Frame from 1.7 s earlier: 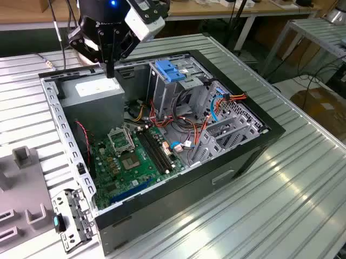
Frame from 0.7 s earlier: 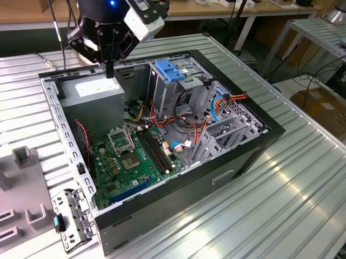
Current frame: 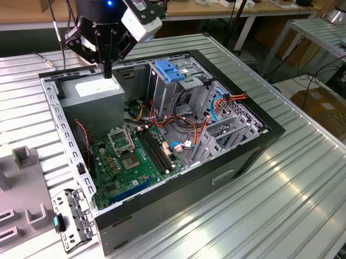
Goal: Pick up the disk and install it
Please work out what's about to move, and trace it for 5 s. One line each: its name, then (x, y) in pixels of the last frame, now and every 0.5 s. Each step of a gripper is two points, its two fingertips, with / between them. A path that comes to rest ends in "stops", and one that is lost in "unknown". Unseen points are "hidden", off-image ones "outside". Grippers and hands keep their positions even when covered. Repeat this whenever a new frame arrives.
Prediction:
gripper: (107, 77)/(106, 77) (105, 77)/(105, 77) (105, 78)/(104, 78) (104, 78)/(103, 78) (103, 78)/(103, 78) (102, 78)/(101, 78) (100, 79)/(100, 79) (100, 79)/(99, 79) stops

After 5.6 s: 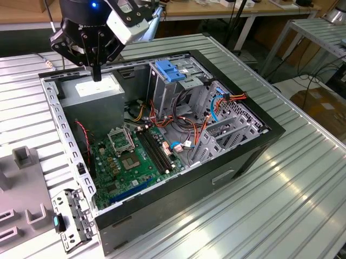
gripper: (96, 80)/(96, 80) (95, 80)/(95, 80) (94, 81)/(94, 81) (94, 81)/(93, 81) (93, 81)/(92, 81) (91, 82)/(91, 82) (89, 82)/(89, 82) (86, 82)/(85, 82) (83, 83)/(82, 83) (81, 83)/(80, 83) (79, 83)/(78, 83)

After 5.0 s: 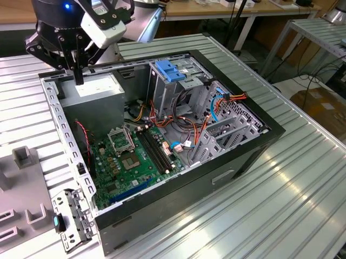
gripper: (79, 83)/(78, 83) (75, 84)/(75, 84) (71, 85)/(71, 85) (69, 86)/(69, 86) (66, 86)/(66, 86) (63, 87)/(63, 87) (61, 87)/(61, 87) (58, 88)/(57, 88) (55, 88)/(55, 89) (52, 89)/(51, 89) (48, 90)/(48, 90)

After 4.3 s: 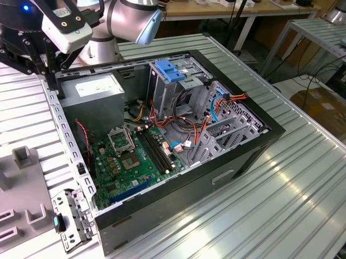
gripper: (53, 89)/(53, 89) (50, 89)/(49, 89) (44, 90)/(44, 90) (33, 90)/(33, 90) (20, 92)/(20, 92) (1, 94)/(1, 94) outside outside outside outside outside

